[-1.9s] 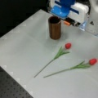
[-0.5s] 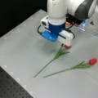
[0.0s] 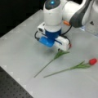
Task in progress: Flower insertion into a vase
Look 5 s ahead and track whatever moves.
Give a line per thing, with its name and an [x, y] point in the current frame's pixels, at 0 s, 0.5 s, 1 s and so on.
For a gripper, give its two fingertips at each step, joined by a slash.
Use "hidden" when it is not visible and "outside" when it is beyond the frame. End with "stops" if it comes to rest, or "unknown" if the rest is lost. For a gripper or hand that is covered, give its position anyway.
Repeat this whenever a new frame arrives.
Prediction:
gripper: [49, 44]/[59, 50] [48, 49]/[58, 55] [46, 54]/[56, 60] [46, 59]/[56, 65] [46, 60]/[55, 65] [50, 61]/[52, 63] [52, 60]/[52, 60] [52, 58]/[52, 58] [49, 56]/[56, 60] [48, 55]/[58, 61] [49, 57]/[58, 63]

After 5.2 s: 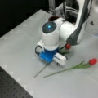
red tulip: [55, 59] [55, 59] [54, 59] [53, 55] [54, 52] [54, 48] [55, 38] [57, 30] [59, 19] [60, 8] [60, 2]
gripper: [48, 57]/[58, 63] [49, 58]/[56, 63] [51, 61]/[52, 62] [52, 62]/[52, 62] [52, 59]/[52, 59] [52, 50]/[52, 51] [53, 41]/[53, 41] [54, 33]/[55, 33] [57, 22]/[57, 22] [56, 10]/[57, 10] [57, 1]/[58, 2]

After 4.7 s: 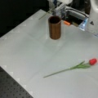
red tulip: [60, 3] [60, 1] [60, 0] [61, 0] [64, 0] [64, 0] [63, 0] [62, 1] [60, 4] [59, 8] [60, 10]
gripper: [56, 6]/[57, 6] outside/[59, 0] outside outside outside outside outside outside [61, 4]/[61, 4] [59, 11]/[59, 12] [56, 11]/[60, 13]

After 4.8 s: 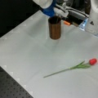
gripper: [58, 12]/[60, 13] [53, 11]/[60, 14] [50, 14]/[61, 19] [52, 24]/[64, 30] [57, 35]/[69, 43] [62, 51]/[73, 60] [62, 56]/[72, 65] [64, 60]/[73, 69] [63, 61]/[73, 70] [62, 64]/[71, 73] [62, 65]/[70, 74]

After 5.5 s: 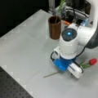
red tulip: [72, 68] [72, 68] [71, 67] [70, 66] [69, 62] [69, 57] [69, 49] [67, 34] [66, 18] [63, 7] [59, 0]
gripper: [63, 66]/[72, 74] [63, 65]/[73, 74] [65, 67]/[68, 70] [67, 68]/[67, 69] [67, 68]/[67, 68] [67, 62]/[68, 63] [66, 51]/[67, 52] [65, 32]/[65, 32] [63, 19]/[63, 19] [61, 8]/[62, 8] outside

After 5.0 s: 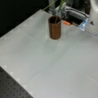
red tulip: [60, 10] [58, 9] [58, 9] [58, 9] [58, 9] [58, 9] [58, 9] [58, 9] [58, 9] [59, 9] [59, 10]
red tulip: [59, 0] [52, 0] [54, 0] [58, 0] [60, 0] [61, 1] [62, 2] [61, 3] [60, 6] [59, 9] [59, 11]
gripper: outside outside outside outside outside outside outside outside [60, 6]/[60, 6] [59, 12]/[59, 12] [58, 15]/[58, 15]

